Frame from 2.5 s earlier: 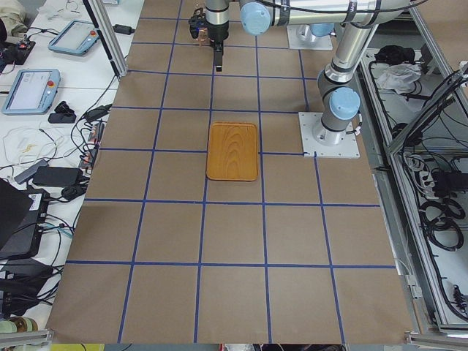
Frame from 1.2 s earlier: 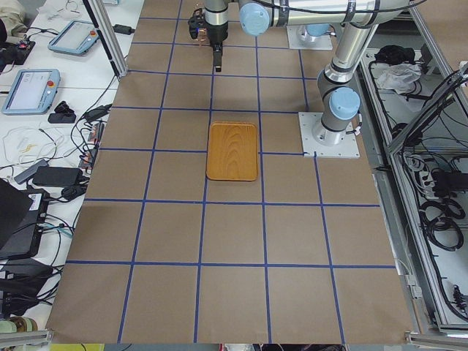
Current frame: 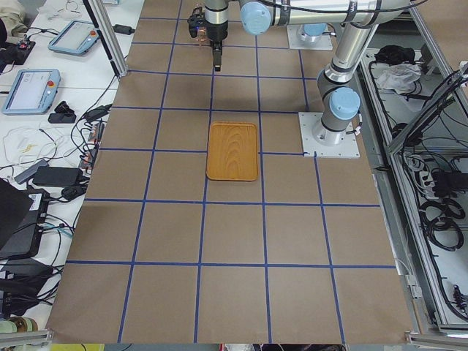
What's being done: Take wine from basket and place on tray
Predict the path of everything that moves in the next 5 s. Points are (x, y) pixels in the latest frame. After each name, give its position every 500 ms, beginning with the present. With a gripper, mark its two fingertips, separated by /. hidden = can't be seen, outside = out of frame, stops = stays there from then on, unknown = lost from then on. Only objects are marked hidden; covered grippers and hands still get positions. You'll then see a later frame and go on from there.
dark wine bottle: hidden hidden hidden hidden hidden hidden hidden (241, 1) (238, 16) (235, 38) (235, 53)
robot's right gripper: outside outside (216, 0)/outside (215, 1)/outside (216, 2)/outside (219, 1)/outside outside outside outside (234, 27)/(235, 23) (233, 46)/(235, 42)

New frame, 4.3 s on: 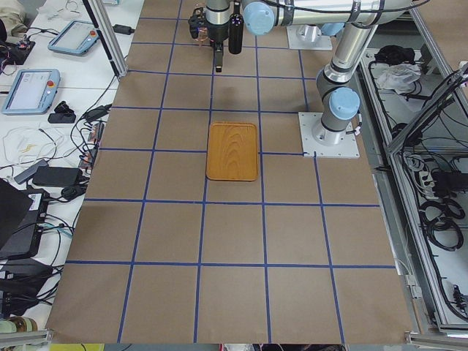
dark wine bottle: (235, 32) (235, 47) (234, 62) (234, 69) stops
robot's left gripper: (219, 72)/(218, 57) (219, 72)/(219, 58) (219, 73)/(219, 58) (219, 73)/(218, 58) (219, 69)/(219, 54) (228, 49)/(231, 36) (231, 47)/(235, 34) (229, 53)/(232, 40) (232, 57)/(236, 45) (233, 57)/(236, 48) (234, 57)/(236, 50)
robot's right gripper: (237, 8)/(238, 5) (233, 41)/(234, 37) (234, 50)/(236, 45) (226, 43)/(231, 32) (217, 5)/outside outside stops

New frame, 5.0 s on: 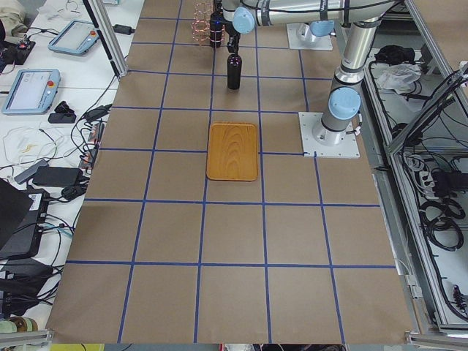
dark wine bottle: (234, 69) (233, 67) (224, 70) (215, 74) (213, 94) (212, 115) (216, 126) (219, 130) (220, 132) (222, 134) (223, 135)
robot's left gripper: (234, 57)/(236, 50) (233, 55)/(235, 50) (227, 53)/(229, 48) (215, 60)/(217, 55) (209, 80)/(212, 74) (210, 101)/(213, 95) (216, 115)/(218, 108) (217, 120)/(219, 113) (219, 123)/(221, 116) stops

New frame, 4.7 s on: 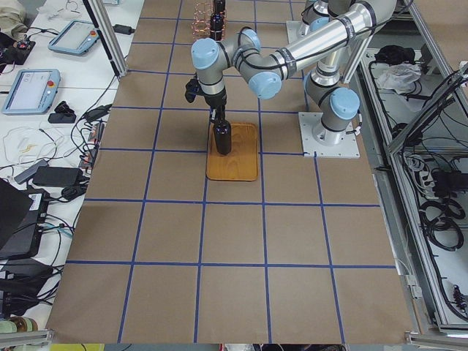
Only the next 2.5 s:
robot's left gripper: (221, 125)/(223, 118) (221, 126)/(223, 117) (223, 124)/(225, 107) (217, 104)/(217, 87) (216, 73)/(215, 57) (220, 56)/(221, 42)

